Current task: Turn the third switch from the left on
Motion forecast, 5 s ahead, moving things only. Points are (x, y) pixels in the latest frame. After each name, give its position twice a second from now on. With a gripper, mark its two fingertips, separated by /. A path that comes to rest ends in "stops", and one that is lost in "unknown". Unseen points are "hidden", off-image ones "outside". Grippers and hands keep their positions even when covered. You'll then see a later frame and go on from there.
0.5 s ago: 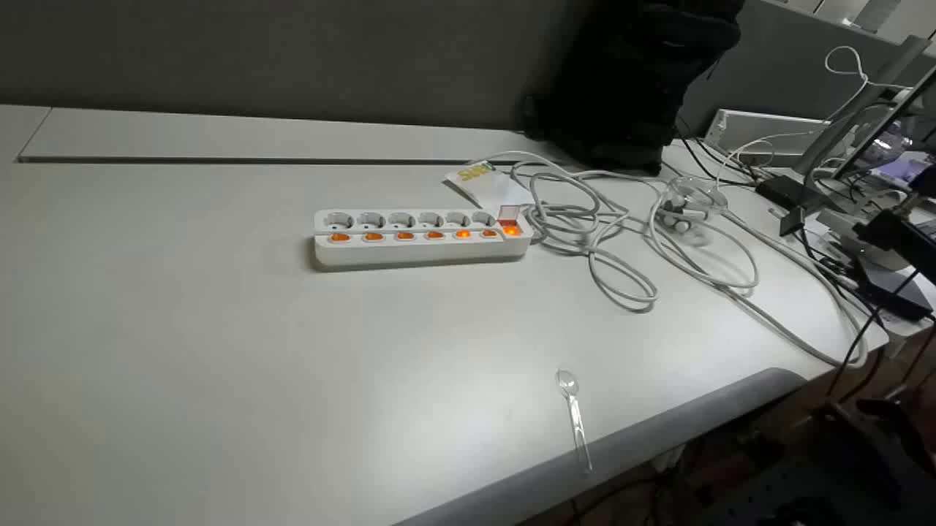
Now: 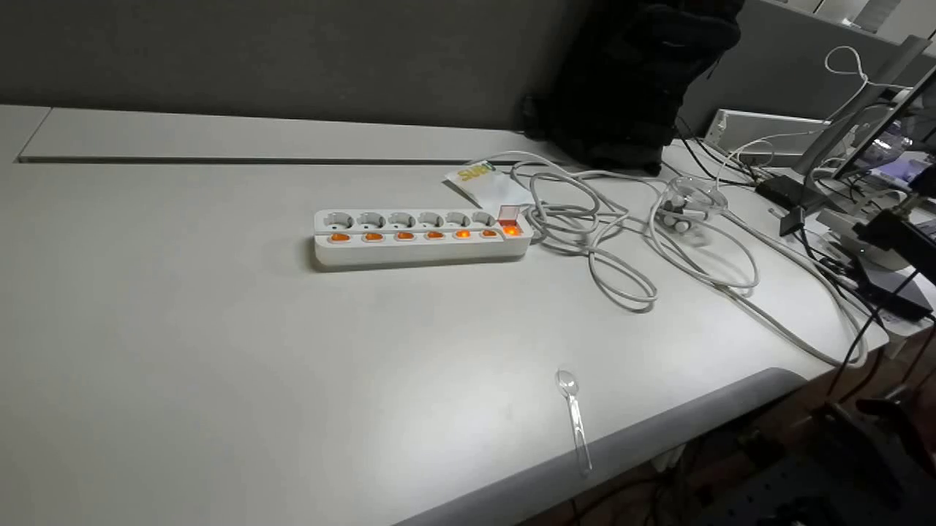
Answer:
gripper: outside outside outside (636, 97)/(593, 98) (529, 156)/(517, 156) (493, 171)/(493, 171) (492, 176)/(491, 176) (469, 193)/(468, 193) (440, 202)/(439, 202) (415, 216)/(415, 216) (418, 223)/(418, 223)

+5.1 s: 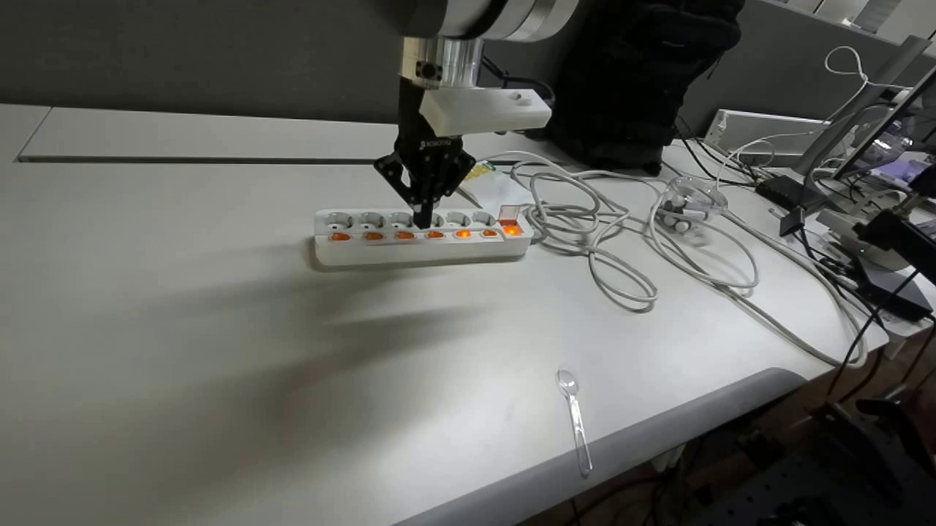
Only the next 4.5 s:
gripper: (421, 226)/(421, 226) (426, 237)/(425, 237) (415, 236)/(414, 236) (394, 230)/(393, 231) (397, 231)/(396, 231) stops

